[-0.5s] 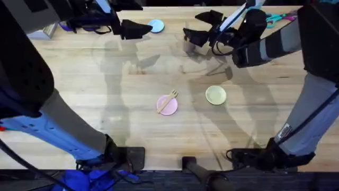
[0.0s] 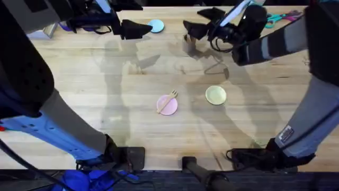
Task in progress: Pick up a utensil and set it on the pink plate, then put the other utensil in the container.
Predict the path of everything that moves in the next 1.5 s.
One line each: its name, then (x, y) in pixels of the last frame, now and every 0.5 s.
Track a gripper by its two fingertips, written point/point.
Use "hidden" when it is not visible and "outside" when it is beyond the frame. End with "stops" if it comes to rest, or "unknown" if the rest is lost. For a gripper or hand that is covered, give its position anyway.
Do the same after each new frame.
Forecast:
robot's left gripper: (143, 8)/(152, 24) (143, 8)/(152, 24) (132, 11)/(146, 21) (89, 9)/(122, 21)
robot's right gripper: (186, 20)/(199, 12) (195, 9)/(213, 5) (216, 10)/(239, 6) (241, 27)/(269, 25)

